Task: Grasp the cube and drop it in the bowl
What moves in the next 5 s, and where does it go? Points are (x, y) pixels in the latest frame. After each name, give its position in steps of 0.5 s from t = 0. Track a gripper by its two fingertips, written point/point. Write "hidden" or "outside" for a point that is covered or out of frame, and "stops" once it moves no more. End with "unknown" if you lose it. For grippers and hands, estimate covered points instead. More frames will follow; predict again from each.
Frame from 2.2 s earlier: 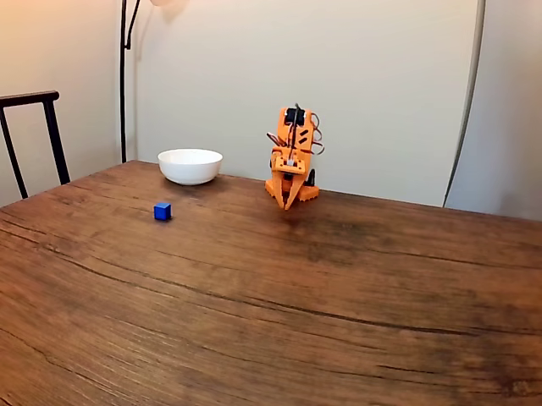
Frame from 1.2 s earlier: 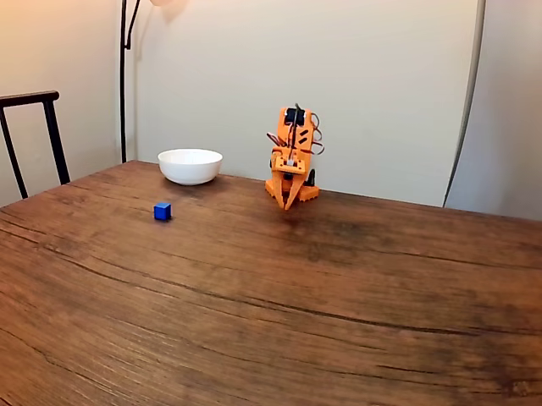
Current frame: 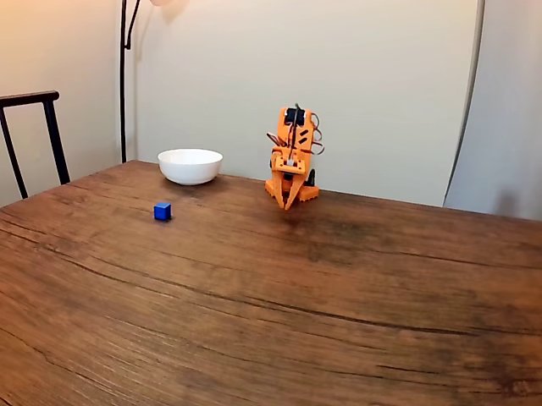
gripper: (285, 204)/(285, 204) (285, 204)/(285, 204) (284, 203)/(284, 203) (269, 189)/(269, 189) (230, 165)/(230, 165) (217, 135)/(217, 135) (200, 127)/(200, 127) (168, 126)/(168, 126) (147, 144)/(147, 144) (143, 170)/(148, 171) (147, 186)/(161, 186)

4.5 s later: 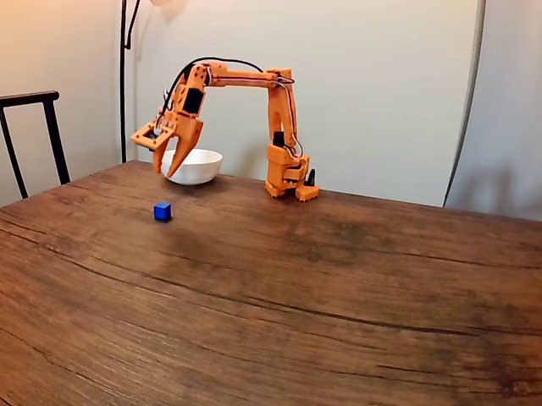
blue cube: (163, 211) (163, 211) (163, 211) (163, 211) (163, 211) (163, 211) (166, 212) (169, 212) (174, 212) (170, 184) (169, 153)
gripper: (143, 170)/(148, 171) (147, 186)/(161, 186) (151, 202)/(165, 199) (150, 209)/(164, 205) (155, 223)/(169, 216) (155, 224)/(170, 216) (155, 226)/(163, 221) (154, 226)/(160, 223) (160, 225)/(165, 223) (152, 194)/(157, 192) (147, 155)/(152, 157)

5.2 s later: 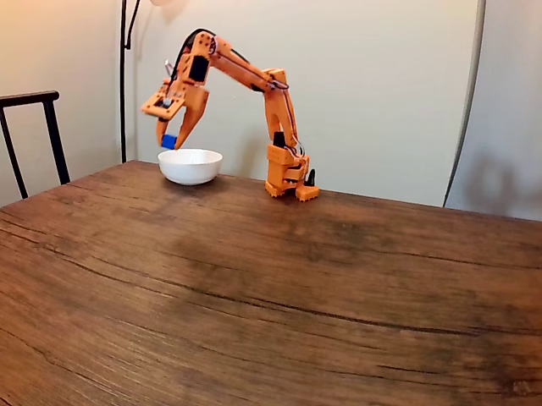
blue cube: (169, 141) (196, 129) (196, 124) (196, 118) (194, 132) (191, 158) hidden hidden hidden hidden hidden
gripper: (154, 140)/(160, 142) (178, 129)/(184, 131) (179, 118)/(185, 121) (179, 109)/(185, 113) (178, 126)/(185, 130) (174, 134)/(187, 142) (178, 137)/(195, 145) (194, 117)/(197, 119) (225, 108)/(225, 108) (258, 116)/(258, 116) (274, 141)/(273, 141)

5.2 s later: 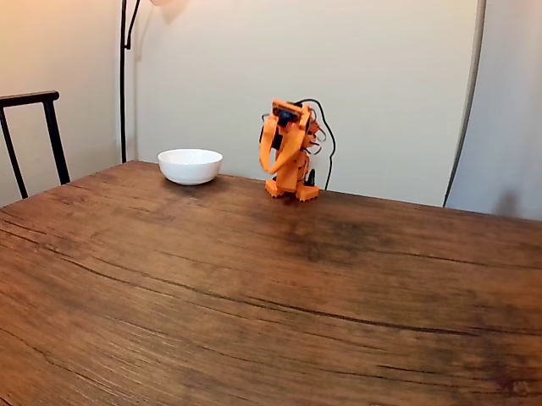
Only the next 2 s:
gripper: (271, 152)/(271, 152) (268, 179)/(268, 179) (263, 198)/(263, 198) stops

